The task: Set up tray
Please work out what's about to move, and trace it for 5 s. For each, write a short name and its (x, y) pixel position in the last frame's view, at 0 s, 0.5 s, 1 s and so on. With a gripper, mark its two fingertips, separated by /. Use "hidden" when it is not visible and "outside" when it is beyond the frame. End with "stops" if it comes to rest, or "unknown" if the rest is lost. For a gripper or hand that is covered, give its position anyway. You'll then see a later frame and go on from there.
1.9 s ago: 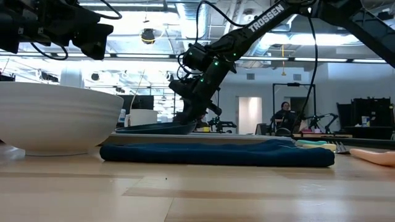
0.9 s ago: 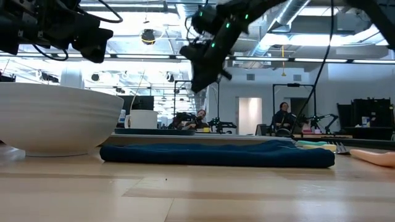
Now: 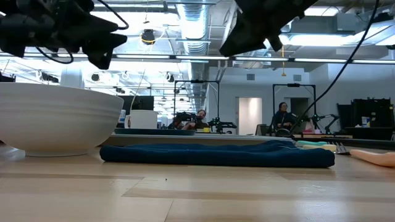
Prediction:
white ribbed bowl: (54, 118) (54, 118) (54, 118) (44, 116) (26, 114) (33, 118) (33, 118) (32, 118) (31, 118) (30, 119) (66, 106)
robot's left gripper: (126, 37)/(118, 28) (129, 47)/(123, 36) (53, 45)/(31, 28) (25, 92)/outside (11, 112)/outside (58, 90)/(37, 92) (12, 37)/outside outside outside outside outside
robot's right gripper: (221, 53)/(224, 54) (225, 68)/(228, 69) (227, 72)/(229, 72) stops

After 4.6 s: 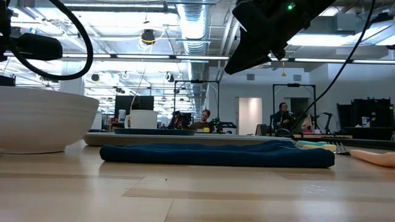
white ribbed bowl: (30, 119) (74, 103) (119, 87) (147, 81) (150, 91) (152, 100) (149, 112) (152, 112) stops
robot's left gripper: outside outside (76, 61)/(76, 61) (128, 78)/(127, 78) (139, 81)/(139, 81) (131, 93)/(131, 93) (126, 109)/(126, 109) (130, 110)/(130, 110) (129, 112)/(129, 112) (130, 112)/(129, 112) (133, 112)/(132, 112)
robot's right gripper: (227, 71)/(229, 72) (227, 71)/(229, 72) (227, 72)/(229, 72) (227, 71)/(228, 71) (210, 47)/(210, 49) (220, 64)/(221, 66) (220, 65)/(221, 68) (221, 68)/(222, 70) stops

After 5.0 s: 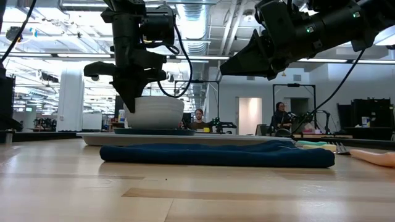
white ribbed bowl: (154, 113) (155, 117) (157, 120) (157, 121) (154, 121) stops
robot's left gripper: (133, 112)/(132, 112) (133, 112)/(132, 112) (139, 111)/(131, 112) (139, 111)/(129, 112) (128, 111)/(117, 112) (127, 57)/(117, 52) outside (128, 18)/(123, 9) (119, 23)/(114, 16) (112, 29)/(106, 23) (111, 28)/(105, 22)
robot's right gripper: (221, 70)/(222, 72) (221, 70)/(222, 72) (221, 70)/(222, 72) (221, 70)/(222, 72) (221, 70)/(222, 72) (221, 70)/(222, 72) (229, 70)/(229, 72) (248, 87)/(247, 87) (250, 60)/(248, 62) (285, 26)/(282, 34) (254, 32)/(255, 39)

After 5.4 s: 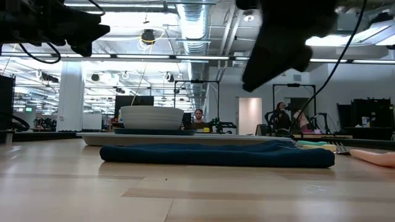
blue cloth napkin: (217, 154) (217, 154) (217, 154) (217, 154) (217, 155) (220, 155) (234, 145) (267, 109) (260, 90) (267, 21) (277, 42)
robot's left gripper: (109, 28)/(102, 21) (107, 24)/(99, 17) (107, 20)/(99, 12) (107, 20)/(99, 12) (108, 20)/(99, 13) (108, 20)/(99, 12) (108, 20)/(99, 12) (108, 20)/(99, 12) (108, 20)/(99, 12) (108, 20)/(99, 13) (102, 15)/(90, 6)
robot's right gripper: (245, 81)/(246, 85) (233, 66)/(234, 72) (246, 76)/(251, 87) (265, 108)/(268, 114) (285, 189)/(285, 179) (280, 169)/(280, 169) (288, 131)/(288, 131) (299, 64)/(299, 64) (290, 41)/(290, 41) outside (328, 7)/(328, 7)

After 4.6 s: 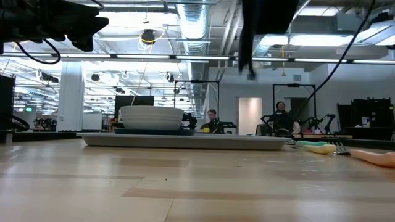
blue cloth napkin: (270, 5) (279, 51) (288, 97) (265, 111) (247, 124) (235, 131) (227, 131) (226, 133) stops
robot's left gripper: (108, 20)/(99, 12) (101, 13)/(89, 4) (100, 13)/(87, 3) (100, 13)/(87, 3) (99, 18)/(87, 8) (99, 21)/(85, 11) (98, 26)/(85, 17) (98, 27)/(85, 17) (98, 26)/(85, 17) (98, 27)/(85, 17) (98, 30)/(85, 19)
robot's right gripper: outside (333, 8)/(333, 8) (306, 58)/(306, 58) (269, 89)/(269, 89) (243, 112)/(243, 112) (229, 125)/(229, 125) (222, 123)/(223, 123) (221, 124)/(225, 121) (221, 114)/(227, 105) (225, 112)/(227, 110) (281, 82)/(281, 82)

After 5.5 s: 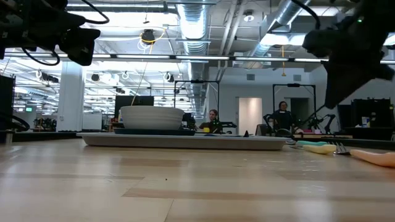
orange-handled fork: (370, 155) (370, 155) (370, 155) (370, 155) (376, 155) (390, 148) (352, 107) (299, 98) (253, 112) (217, 124) (219, 129)
robot's right gripper: (327, 107)/(327, 107) (339, 125)/(350, 129) (344, 138)/(368, 145) (350, 150)/(374, 154) (369, 163)/(386, 164) (389, 152)/(392, 152) (343, 108)/(346, 108) (242, 84)/(244, 85) (212, 101)/(214, 102) (213, 124)/(215, 124) (221, 127)/(222, 128)

